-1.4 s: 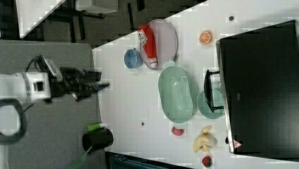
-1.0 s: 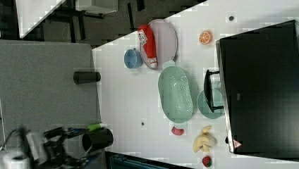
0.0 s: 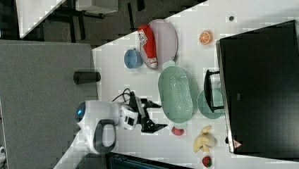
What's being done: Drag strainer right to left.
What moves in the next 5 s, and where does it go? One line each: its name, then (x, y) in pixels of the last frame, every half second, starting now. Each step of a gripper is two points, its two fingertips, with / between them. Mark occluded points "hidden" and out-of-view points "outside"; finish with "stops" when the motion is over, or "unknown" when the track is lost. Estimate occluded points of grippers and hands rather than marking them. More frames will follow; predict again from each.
green oval strainer: (176, 94) (176, 94) (176, 94) (173, 95) (166, 97) (159, 99) (151, 100) (142, 100) (133, 100) (128, 103) (126, 103)
robot gripper: (162, 106)/(168, 125) (166, 100)/(171, 118) (170, 93)/(174, 111) (169, 90)/(172, 108) (162, 91)/(165, 108) (156, 92)/(157, 109) (148, 92)/(150, 109) (141, 92)/(142, 108) (134, 92)/(135, 107) (130, 95)/(130, 110) (127, 98)/(128, 112)

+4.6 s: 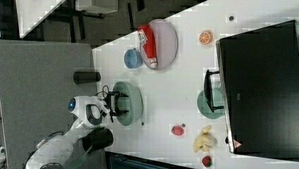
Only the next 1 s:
robot gripper: (128, 96)/(129, 111) (126, 98)/(127, 113) (123, 100)/(126, 115)

